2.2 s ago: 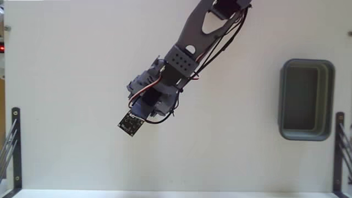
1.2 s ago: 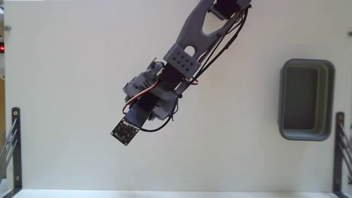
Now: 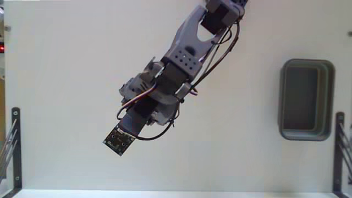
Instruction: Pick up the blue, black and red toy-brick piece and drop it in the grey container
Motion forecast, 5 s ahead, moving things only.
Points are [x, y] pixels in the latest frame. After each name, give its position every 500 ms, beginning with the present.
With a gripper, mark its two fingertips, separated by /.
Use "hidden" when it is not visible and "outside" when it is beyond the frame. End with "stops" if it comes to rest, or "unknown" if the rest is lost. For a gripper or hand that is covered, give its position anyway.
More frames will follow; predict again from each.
blue, black and red toy-brick piece: hidden hidden hidden hidden [265, 139] [295, 125] [312, 117] [304, 108] [295, 104] [293, 106] [292, 106]
gripper: [142, 115]/[155, 101] [148, 120]/[160, 105] [178, 132]/[186, 115] [224, 142]/[226, 123] [269, 136]/[265, 117] [305, 119]/[296, 103] [322, 108]/[310, 93] [323, 109]/[311, 93] [326, 107]/[293, 65] stops

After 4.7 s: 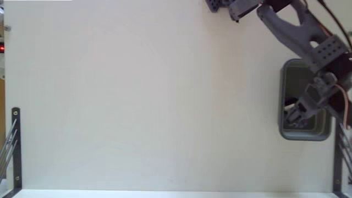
gripper: [326, 107]/[293, 65] [326, 107]/[293, 65] [326, 107]/[293, 65] [324, 106]/[292, 64] [310, 106]/[282, 62] [289, 103]/[268, 57] [265, 96]/[253, 49] [247, 87]/[243, 40] [238, 81]/[238, 36] stops

